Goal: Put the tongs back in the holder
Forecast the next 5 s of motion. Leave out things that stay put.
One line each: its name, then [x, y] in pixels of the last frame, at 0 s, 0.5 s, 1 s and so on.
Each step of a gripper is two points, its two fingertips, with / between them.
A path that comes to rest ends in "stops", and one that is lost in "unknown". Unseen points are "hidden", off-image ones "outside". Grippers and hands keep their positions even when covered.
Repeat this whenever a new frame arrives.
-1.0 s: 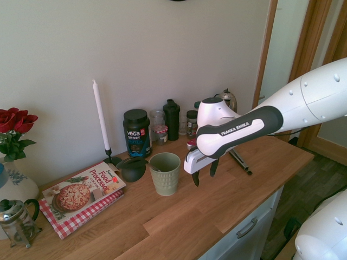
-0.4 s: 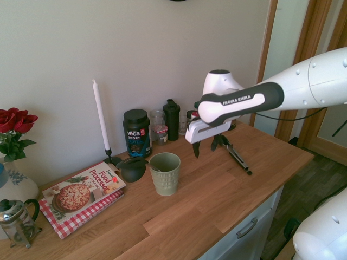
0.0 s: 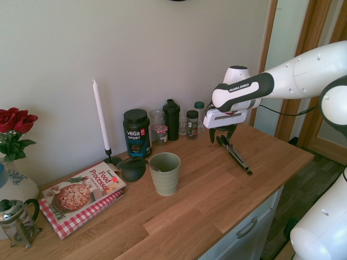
metal tongs with black tips: [234, 153] [234, 153] [234, 153] [233, 154] [231, 155] [230, 154] [228, 140] [208, 132] [182, 129] [158, 126] [155, 134]
robot gripper: [213, 144]/[228, 140] [218, 151]/[232, 148] [216, 154]/[231, 150] [218, 153]/[229, 150] [220, 152]/[226, 151] [222, 152]/[226, 151] [220, 136]/[224, 135] [200, 126]/[204, 125] [174, 120]/[179, 118] [150, 115]/[154, 113] [149, 125]/[153, 123]

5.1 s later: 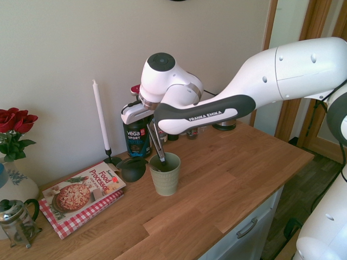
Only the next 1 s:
metal tongs with black tips: [155, 135] [161, 148] [162, 150]
robot gripper: [149, 126]/[153, 124] [155, 139]/[160, 136] [157, 142]/[169, 137]

